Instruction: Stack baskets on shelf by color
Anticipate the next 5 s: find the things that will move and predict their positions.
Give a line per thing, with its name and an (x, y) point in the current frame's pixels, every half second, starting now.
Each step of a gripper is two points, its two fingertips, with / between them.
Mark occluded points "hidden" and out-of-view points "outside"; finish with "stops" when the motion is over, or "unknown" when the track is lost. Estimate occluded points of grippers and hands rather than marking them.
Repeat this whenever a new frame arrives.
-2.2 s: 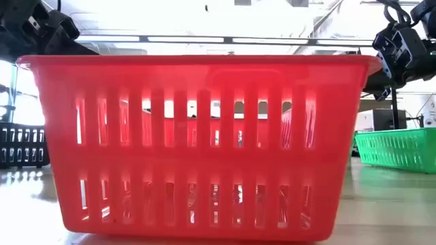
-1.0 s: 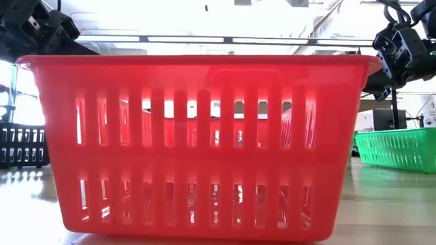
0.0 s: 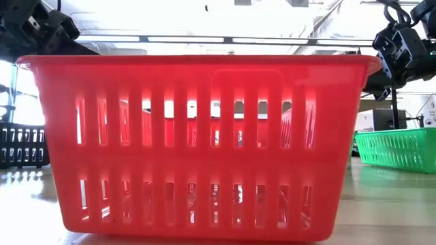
robot's right gripper: (340, 83)/(339, 87) (340, 83)/(339, 87) (340, 83)/(339, 87) (334, 55)/(333, 61) (336, 33)/(335, 41) (328, 15)/(327, 23) (302, 13)/(302, 22) (287, 15)/(287, 25) (289, 58)/(290, 68) (290, 109)/(293, 118) (288, 138)/(292, 144)

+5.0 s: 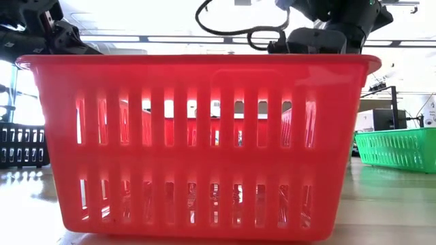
black plastic basket: hidden hidden (298, 121) (297, 102) (296, 55) (310, 34) (330, 35) (347, 47) (354, 66) (353, 77) (349, 84)
robot's right gripper: (288, 137)/(292, 143) (300, 147)/(300, 147) (301, 122)/(301, 123) (306, 85)/(306, 85) (306, 37)/(306, 37) (318, 16)/(318, 16) (346, 30)/(346, 30) (360, 33)/(360, 33) (368, 67)/(368, 67) (364, 78)/(364, 78) (358, 86)/(358, 86)

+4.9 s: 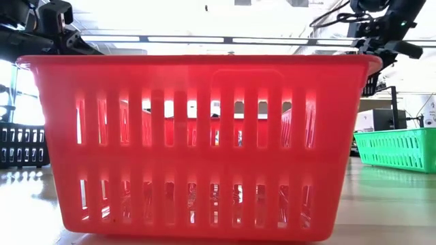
robot's left gripper: (114, 77)/(115, 65) (114, 77)/(115, 65) (114, 77)/(115, 65) (115, 77)/(116, 65) (115, 77)/(116, 65) (115, 74)/(116, 62) (116, 46)/(114, 32) (123, 53)/(125, 40) (140, 77)/(147, 66) (136, 113)/(146, 106) (129, 134)/(141, 129)
robot's right gripper: (360, 84)/(360, 84) (358, 88)/(358, 88) (359, 88)/(358, 87) (361, 85)/(358, 83) (355, 65)/(353, 64) (345, 44)/(346, 48) (326, 17)/(327, 25) outside/(314, 3) outside/(316, 5) (321, 4)/(321, 12) (323, 6)/(322, 14)

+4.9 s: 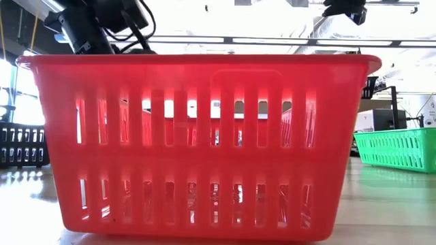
red plastic basket: hidden hidden hidden (212, 57) (218, 48) (222, 34) (227, 30) (243, 58) hidden hidden hidden
robot's left gripper: (131, 130)/(142, 125) (131, 139)/(138, 137) (147, 129)/(148, 129) (183, 86)/(183, 86) (206, 51)/(206, 50) (202, 32)/(202, 32) (208, 29)/(208, 29) (223, 56)/(224, 56) (228, 76)/(228, 75) (228, 79)/(228, 79) (228, 80)/(230, 78)
robot's right gripper: (323, 6)/(322, 14) (323, 6)/(322, 14) (323, 6)/(322, 14) (324, 8)/(324, 16) (325, 19)/(326, 25) (325, 24)/(326, 29) (325, 26)/(327, 31) (326, 27)/(327, 31) stops

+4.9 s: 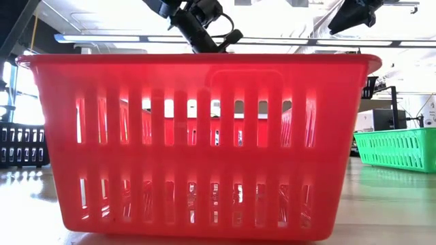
robot's left gripper: (228, 80)/(230, 78) (229, 80)/(231, 78) (231, 77)/(233, 75) (230, 78)/(235, 74) (227, 72)/(231, 69) (228, 43)/(231, 39) (221, 27)/(224, 23) (217, 29)/(219, 26) (217, 26)/(219, 22) (212, 11)/(214, 6) (208, 4)/outside
robot's right gripper: (328, 29)/(329, 33) (330, 31)/(331, 35) (332, 33)/(333, 37) (332, 33)/(334, 37) (336, 34)/(337, 39) (367, 33)/(365, 41) (405, 28)/(402, 38) (433, 15)/(426, 29) (432, 25)/(420, 36) outside/(435, 68) outside

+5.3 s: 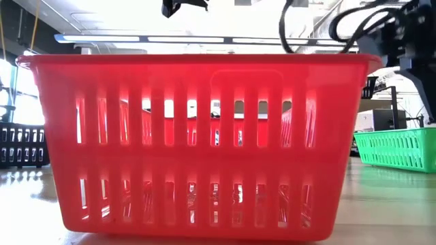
green plastic basket: (409, 149) (412, 148) (424, 144) (406, 104) (361, 71) (310, 44) (292, 35) (301, 52) (300, 58) hidden hidden
robot's left gripper: (207, 6)/(208, 2) (207, 6)/(208, 1) (207, 6)/(208, 2) (202, 13)/(204, 9) (192, 24)/(194, 22) (186, 30)/(188, 28) stops
robot's right gripper: outside outside outside (393, 83)/(392, 83) (338, 34)/(338, 34) (300, 30)/(300, 30) (286, 26)/(286, 26) (293, 42)/(293, 42) (293, 56)/(293, 56) (304, 72)/(304, 72) (300, 72)/(300, 72)

